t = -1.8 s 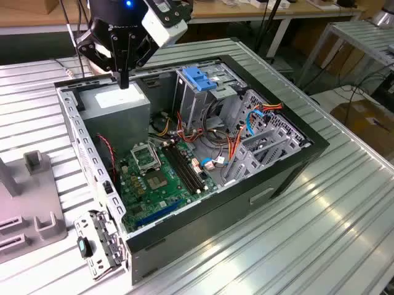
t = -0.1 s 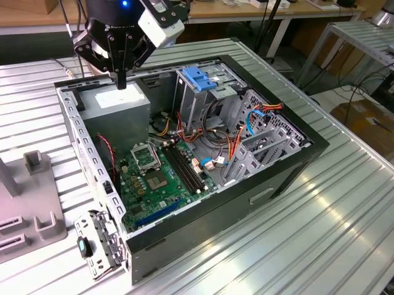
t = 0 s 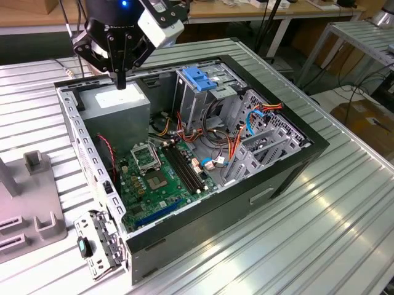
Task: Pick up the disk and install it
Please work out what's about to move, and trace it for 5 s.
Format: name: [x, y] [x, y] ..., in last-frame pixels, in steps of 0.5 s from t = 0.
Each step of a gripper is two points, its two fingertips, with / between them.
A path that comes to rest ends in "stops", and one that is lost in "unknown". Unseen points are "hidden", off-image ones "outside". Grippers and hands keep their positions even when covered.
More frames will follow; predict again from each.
gripper: [122, 88]/[122, 88] [122, 88]/[121, 88] [120, 89]/[119, 89] [117, 89]/[117, 89] [116, 90]/[116, 90] [115, 90]/[114, 90] [112, 90]/[112, 90] [110, 91]/[110, 91] [107, 91]/[107, 92] [104, 92]/[103, 92] [99, 93]/[99, 93]

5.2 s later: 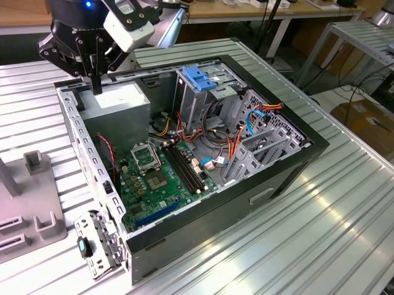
gripper: [98, 93]/[98, 94] [96, 94]/[95, 94] [92, 95]/[91, 95] [89, 96]/[89, 96] [86, 96]/[86, 96] [84, 97]/[83, 97] [81, 97]/[81, 97] [79, 98]/[78, 98] [76, 99]/[76, 99] [73, 99]/[72, 100] [71, 100]/[71, 100]

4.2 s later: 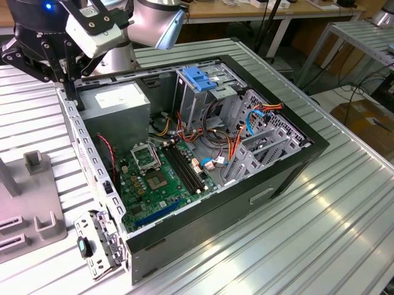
gripper: [74, 99]/[74, 99] [72, 100]/[72, 100] [70, 100]/[70, 100] [67, 101]/[67, 101] [64, 102]/[63, 102] [60, 103]/[60, 103] [56, 103]/[55, 104] [51, 105]/[51, 105] [47, 106]/[46, 106] [44, 106]/[44, 106] [43, 106]/[43, 106]

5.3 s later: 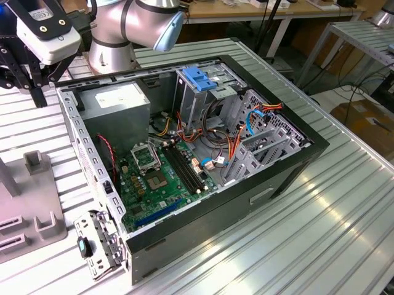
gripper: [43, 106]/[43, 106] [43, 106]/[43, 106] [40, 107]/[39, 107] [35, 108]/[35, 108] [34, 108]/[34, 108] [34, 108]/[33, 109] [33, 109]/[33, 109] [31, 109]/[30, 109] [27, 110]/[27, 110] stops

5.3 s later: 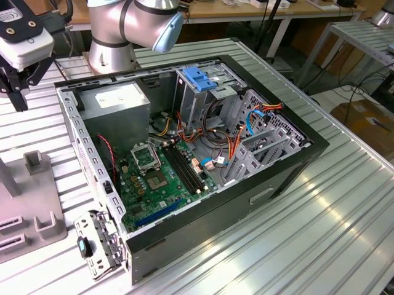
gripper: [24, 111]/[24, 111] [23, 111]/[23, 111] [23, 111]/[23, 111] [23, 111]/[22, 111] [19, 112]/[19, 112] [19, 112]/[18, 112] [19, 112]/[18, 112] [17, 112]/[17, 112] [13, 113]/[12, 113] stops

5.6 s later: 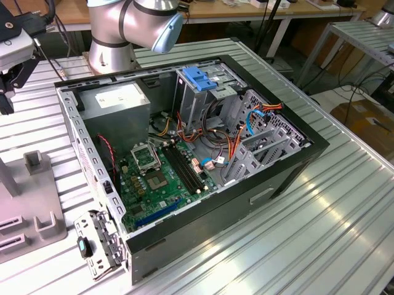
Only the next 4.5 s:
gripper: [10, 114]/[10, 114] [5, 115]/[5, 115] outside outside outside outside outside outside outside outside

